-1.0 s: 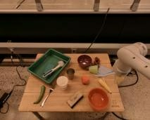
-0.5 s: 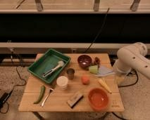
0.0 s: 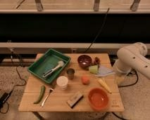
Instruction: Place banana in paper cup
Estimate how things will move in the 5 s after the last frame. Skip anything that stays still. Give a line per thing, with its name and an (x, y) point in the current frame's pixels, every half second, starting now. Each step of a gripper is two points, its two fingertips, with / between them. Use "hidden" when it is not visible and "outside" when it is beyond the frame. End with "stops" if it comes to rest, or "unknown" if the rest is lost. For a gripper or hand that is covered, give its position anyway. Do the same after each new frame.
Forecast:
yellow banana: (105, 85) (105, 85) (105, 85) (105, 85) (105, 85) (105, 85) (105, 85) (105, 85) (104, 86) (104, 86) (101, 84)
robot's right gripper: (115, 85)/(111, 72) (115, 85)/(111, 72) (115, 85)/(111, 72) (113, 85)/(109, 72) (108, 88)/(106, 76) (108, 90)/(107, 78) (107, 92)/(107, 81) (106, 93)/(105, 82) (105, 93)/(105, 83) (105, 90)/(105, 87) (104, 86)/(103, 85)

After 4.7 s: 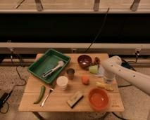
yellow banana: (104, 86) (99, 82) (93, 78) (85, 76) (78, 77) (77, 77) (72, 76) (62, 76) (56, 77) (58, 78) (59, 79)
robot's right gripper: (105, 88)/(105, 87) (101, 85)/(101, 84) (94, 79)/(93, 79) (87, 78)/(86, 78) (80, 79)/(79, 78) (79, 79)/(79, 78) (73, 78)/(72, 77) (61, 78)/(61, 77) (57, 79)/(57, 78) (60, 82)/(57, 78) (64, 87)/(57, 75)

